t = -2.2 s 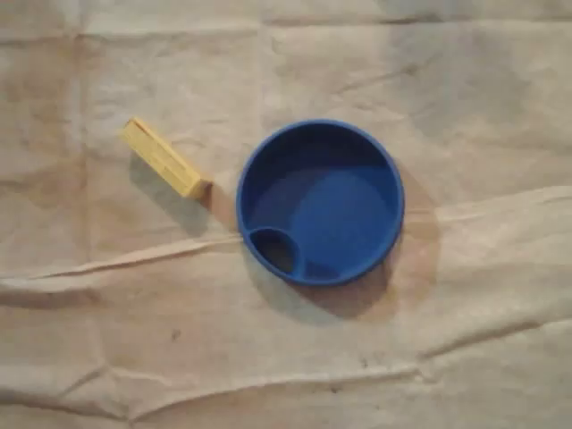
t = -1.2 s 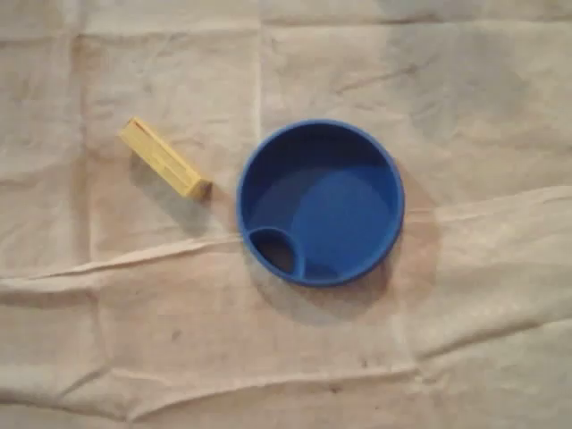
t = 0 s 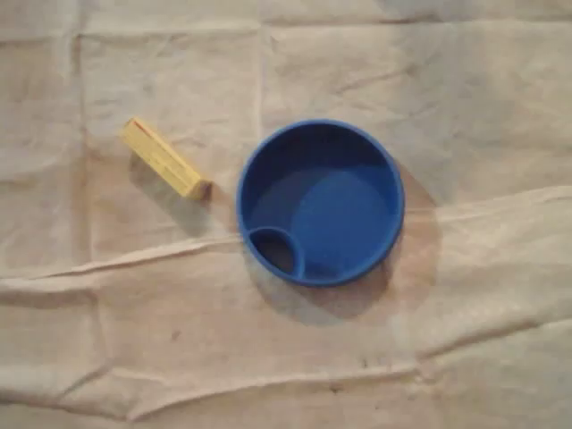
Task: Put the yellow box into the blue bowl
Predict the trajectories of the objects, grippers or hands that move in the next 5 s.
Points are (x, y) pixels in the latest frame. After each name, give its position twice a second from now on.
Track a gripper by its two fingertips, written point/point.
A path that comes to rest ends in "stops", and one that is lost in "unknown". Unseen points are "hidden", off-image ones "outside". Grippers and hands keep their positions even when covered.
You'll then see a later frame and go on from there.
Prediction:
black robot gripper: outside outside (265, 63)/(271, 56) (186, 69)/(197, 61) (153, 110)/(175, 88) (142, 157)/(174, 109) (146, 185)/(176, 131) (160, 192)/(182, 146) (164, 192)/(184, 146) (164, 197)/(184, 146) (163, 202)/(183, 147)

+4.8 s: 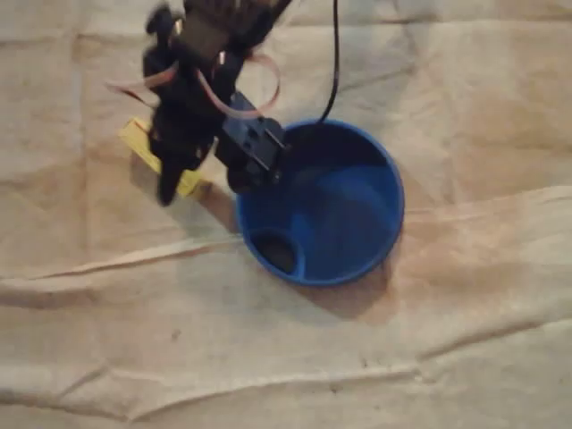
yellow box: (165, 159) (165, 159) (158, 163) (154, 162) (154, 162) (154, 160) (151, 128) (154, 129) (250, 159) (303, 180) (308, 188)
black robot gripper: (164, 204)/(185, 146) (161, 199)/(181, 148) (157, 194)/(174, 151) (162, 187)/(173, 155) (162, 185)/(173, 155) (162, 177)/(173, 151) (158, 146)/(169, 121) (170, 145)/(179, 121) (272, 169)/(277, 145) (328, 188)/(331, 164) (334, 198)/(337, 173)

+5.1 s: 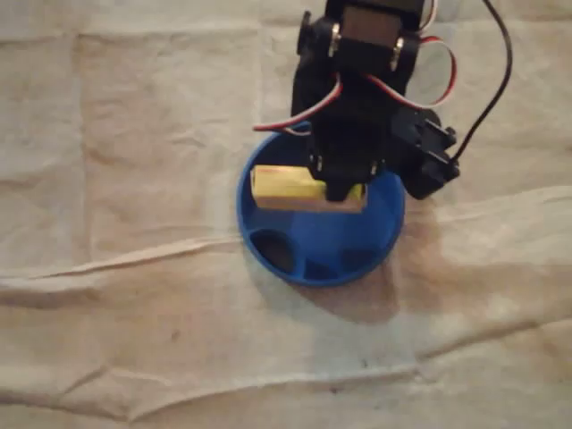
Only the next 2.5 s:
yellow box: (309, 189) (334, 205) stops
black robot gripper: (335, 199)/(338, 174) (343, 190)/(347, 154) (382, 137)/(386, 100) outside outside outside

